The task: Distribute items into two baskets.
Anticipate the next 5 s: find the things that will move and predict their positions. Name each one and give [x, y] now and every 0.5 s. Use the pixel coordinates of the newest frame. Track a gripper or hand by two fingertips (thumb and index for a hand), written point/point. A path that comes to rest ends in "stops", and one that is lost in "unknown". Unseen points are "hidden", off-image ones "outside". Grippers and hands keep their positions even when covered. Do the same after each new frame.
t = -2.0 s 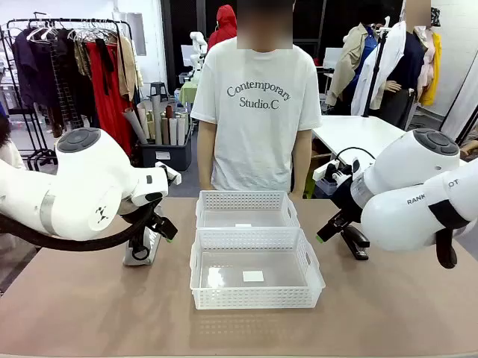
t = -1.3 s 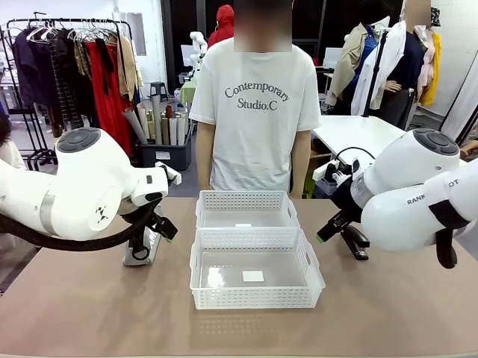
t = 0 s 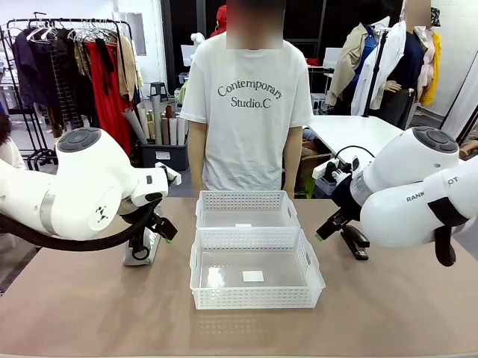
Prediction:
hand on the left: [205, 200]/[199, 211] [204, 200]/[199, 211] [202, 200]/[197, 211] [202, 199]/[197, 210] [204, 199]/[198, 210] [206, 199]/[200, 210] [207, 199]/[202, 210] [208, 199]/[203, 210] [209, 199]/[204, 210] [208, 199]/[203, 210] [205, 191]/[199, 201]
robot's left gripper: [170, 238]/[145, 224] [174, 233]/[149, 221] [194, 208]/[170, 204] [185, 198]/[163, 200] [188, 201]/[166, 202] [175, 162]/[158, 183] [153, 110]/[145, 143] [133, 99]/[131, 136] [128, 93]/[128, 130] stops
robot's right gripper: [339, 223]/[317, 239] [330, 220]/[306, 231] [330, 203]/[308, 203] [331, 182]/[313, 174] [333, 184]/[314, 176] [331, 132]/[326, 99] [360, 110]/[363, 69] [385, 128]/[388, 88] [386, 131]/[389, 93] [387, 114]/[396, 74] [386, 116]/[394, 76]

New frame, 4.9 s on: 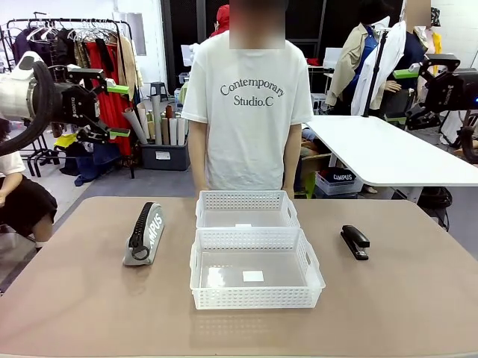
hand on the left: [208, 199]/[202, 210] [195, 156]/[187, 162] [176, 162]/[152, 172] [180, 164]/[158, 176] [180, 167]/[161, 181] [178, 169]/[160, 185] [178, 169]/[161, 186] [178, 168]/[160, 185] [177, 167]/[159, 184] [178, 166]/[160, 183] [181, 167]/[162, 184]
robot's left gripper: [129, 93]/[129, 131] [129, 93]/[129, 131] [129, 93]/[129, 131] [129, 93]/[129, 131] [128, 96]/[125, 132] [133, 124]/[110, 143] [144, 174]/[115, 180] [142, 190]/[113, 193] [139, 191]/[108, 191] [152, 204]/[120, 198] [158, 218]/[126, 214]

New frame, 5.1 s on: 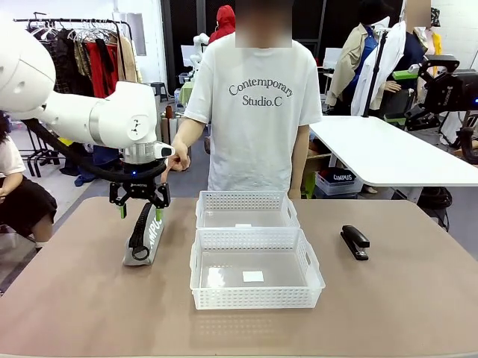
gray CAMPUS pencil case: [144, 234] [144, 234] [143, 233] [136, 221] [124, 193] [113, 151] [108, 123] [105, 107] stops
hand on the left: [181, 167]/[163, 184] [182, 168]/[163, 184] [183, 168]/[165, 183] [188, 174]/[173, 187] [199, 193]/[192, 198] [208, 199]/[203, 210] [209, 200]/[204, 211] [210, 200]/[205, 211] [211, 187]/[206, 197] [222, 161]/[218, 172] [237, 184]/[231, 204]
hand on the right: [288, 199]/[293, 209] [288, 199]/[293, 209] [288, 199]/[293, 209] [288, 199]/[293, 209] [288, 199]/[292, 209] [287, 199]/[291, 209] [287, 199]/[291, 209] [287, 199]/[291, 209] [287, 199]/[292, 209] [291, 198]/[296, 208] [298, 197]/[302, 205]
robot's left gripper: [157, 218]/[126, 216] [153, 225]/[128, 223] [145, 226]/[136, 226] [139, 220]/[135, 220] [124, 190]/[120, 190] [112, 140]/[108, 140] [105, 103]/[101, 103] [106, 99]/[102, 99] stops

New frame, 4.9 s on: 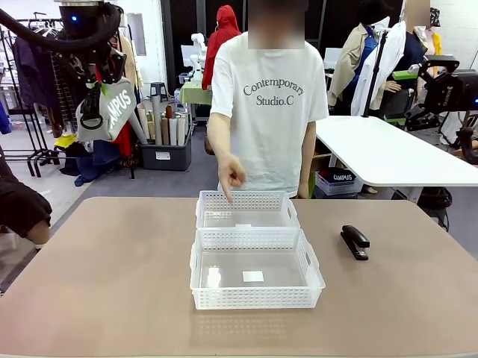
gray CAMPUS pencil case: [106, 109] [106, 109] [106, 109] [109, 109] [126, 106] [157, 112] [189, 128] [220, 143] [236, 156] [247, 169] [247, 169]
hand on the left: [237, 183]/[231, 202] [236, 187]/[231, 210] [235, 188]/[230, 211] [234, 190]/[228, 213] [232, 190]/[226, 213] [232, 190]/[226, 213] outside outside outside outside outside
hand on the right: [297, 197]/[302, 205] [300, 197]/[303, 205] [297, 196]/[301, 204] [294, 196]/[298, 204] [294, 196]/[297, 204] [293, 195]/[297, 203] [288, 189]/[293, 196] [283, 183]/[289, 189] [280, 163]/[300, 155] [279, 140]/[314, 113] [279, 140]/[314, 115]
robot's left gripper: [106, 99]/[102, 99] [106, 99]/[102, 99] [106, 99]/[102, 99] [107, 100]/[103, 100] [117, 96]/[114, 95] [153, 103]/[151, 102] [187, 119]/[186, 117] [213, 134]/[212, 132] [234, 151]/[233, 149] [237, 160]/[237, 158] [237, 160]/[237, 158]

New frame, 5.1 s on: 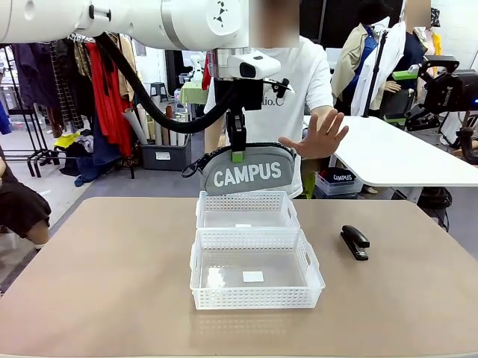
gray CAMPUS pencil case: [247, 169] [247, 169] [247, 169] [247, 169] [247, 169] [247, 169] [247, 169] [246, 171] [246, 194] [247, 217] [248, 239]
hand on the right: [279, 139]/[314, 115] [280, 132]/[315, 109] [282, 137]/[312, 123] [284, 191]/[287, 215] [281, 198]/[288, 226] [283, 197]/[290, 225] [287, 192]/[292, 218] stops
robot's left gripper: [237, 160]/[237, 158] [237, 160]/[237, 158] [237, 160]/[237, 158] [237, 160]/[237, 158] [237, 160]/[237, 158] [237, 160]/[237, 158] [237, 160]/[237, 158] [236, 162]/[236, 160] [237, 180]/[237, 178] [237, 211]/[236, 209] [240, 229]/[240, 227]

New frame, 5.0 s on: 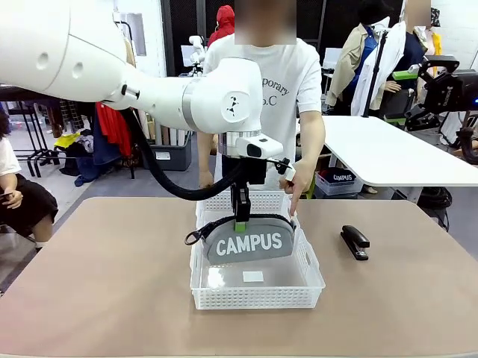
gray CAMPUS pencil case: [248, 239] [247, 247] [244, 254] [242, 260] stops
hand on the right: [286, 189]/[291, 216] [285, 191]/[291, 217] [286, 193]/[292, 219] [289, 192]/[294, 214] [290, 189]/[295, 201] outside outside outside outside outside outside
robot's left gripper: [240, 229]/[240, 227] [240, 237]/[239, 235] [237, 245]/[237, 243] [235, 249]/[234, 247] [237, 254]/[236, 244] [240, 249]/[237, 232] [243, 244]/[240, 226] [244, 245]/[240, 227] [244, 245]/[241, 227] [246, 241]/[242, 223] [248, 193]/[239, 181]

